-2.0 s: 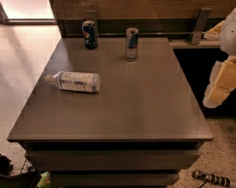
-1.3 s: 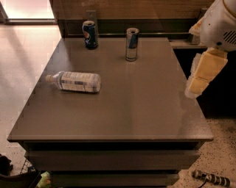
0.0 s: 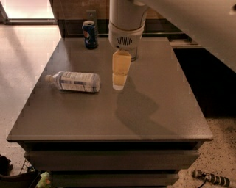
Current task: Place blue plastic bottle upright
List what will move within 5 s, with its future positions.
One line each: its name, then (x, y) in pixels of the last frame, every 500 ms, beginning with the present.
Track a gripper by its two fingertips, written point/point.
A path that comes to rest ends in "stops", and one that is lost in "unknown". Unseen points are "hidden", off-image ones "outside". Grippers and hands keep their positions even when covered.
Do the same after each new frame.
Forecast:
clear plastic bottle with blue and white label: (75, 82) (75, 82) (75, 82) (75, 82) (75, 82) (75, 82) (75, 82) (74, 80) (74, 80) (72, 74) (70, 68)
robot gripper with yellow fingers: (118, 88)/(120, 66) (103, 90)/(105, 68) (92, 87)/(96, 66) (83, 89)/(88, 68) (77, 92)/(83, 72) (75, 93)/(81, 73) (73, 94)/(80, 74) (74, 91)/(78, 77) (74, 91)/(78, 77) (72, 85)/(77, 71) (70, 80)/(75, 66)

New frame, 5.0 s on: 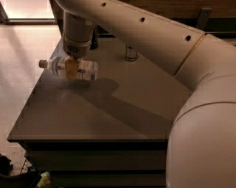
clear plastic bottle with blue and white label: (70, 68) (71, 63) (74, 60) (75, 59) (75, 57) (74, 57) (71, 58) (74, 61) (75, 62) stops
robot gripper with yellow fingers: (70, 80)/(75, 66) (69, 73)/(74, 60) (71, 70)/(74, 58) (71, 69)/(74, 56) (70, 68)/(74, 55) (69, 68)/(73, 54) (66, 70)/(70, 56) (67, 72)/(72, 57) (68, 72)/(73, 58) stops

